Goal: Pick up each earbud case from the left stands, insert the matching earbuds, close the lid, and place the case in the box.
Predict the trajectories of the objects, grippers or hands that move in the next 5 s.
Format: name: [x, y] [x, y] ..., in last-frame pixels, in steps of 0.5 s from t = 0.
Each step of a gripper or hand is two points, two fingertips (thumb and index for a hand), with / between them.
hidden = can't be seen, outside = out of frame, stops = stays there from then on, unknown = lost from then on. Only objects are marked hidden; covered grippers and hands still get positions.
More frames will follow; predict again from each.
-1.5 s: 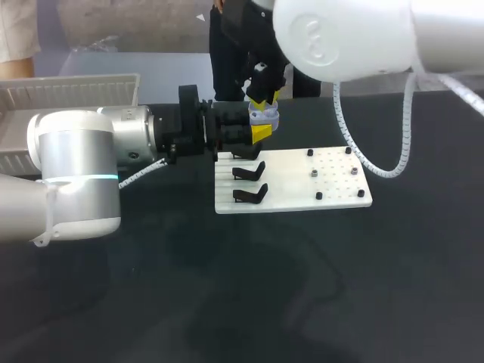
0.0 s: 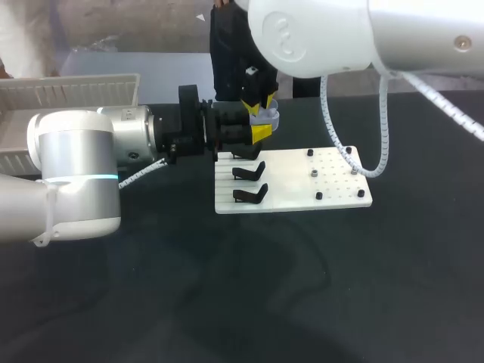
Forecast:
human hand: [226, 1]/[222, 8] [233, 2]/[227, 7] [235, 2]/[227, 8] [236, 2]/[228, 9] [236, 2]/[228, 10] [237, 3]/[229, 11] [238, 3]/[230, 12] outside outside outside [239, 4]/[231, 13]
robot's right gripper: [256, 111]/[263, 106] [258, 111]/[264, 107] [257, 111]/[264, 107] [257, 112]/[264, 108] [258, 114]/[264, 110] [258, 117]/[265, 112] [258, 117]/[266, 112] [257, 117]/[268, 109] [251, 110]/[263, 102] [254, 83]/[269, 76] [261, 97]/[275, 91]

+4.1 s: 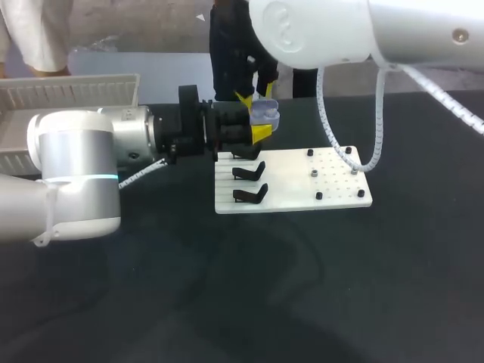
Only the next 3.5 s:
lavender earbud case: [265, 116] [264, 116] [264, 116] [258, 111] [225, 95] [141, 70] [89, 91] [88, 105]
robot's left gripper: [269, 118]/[271, 127] [269, 118]/[271, 127] [269, 118]/[271, 127] [269, 119]/[271, 127] [238, 93]/[240, 103] [145, 67]/[149, 76] [77, 90]/[82, 98] [88, 108]/[94, 115]
robot's right gripper: [249, 101]/[262, 93] [257, 85]/[271, 79] [262, 99]/[275, 93] [263, 105]/[279, 99] [282, 85]/[321, 77] [286, 112]/[332, 105] [277, 123]/[325, 117] [270, 134]/[318, 128]

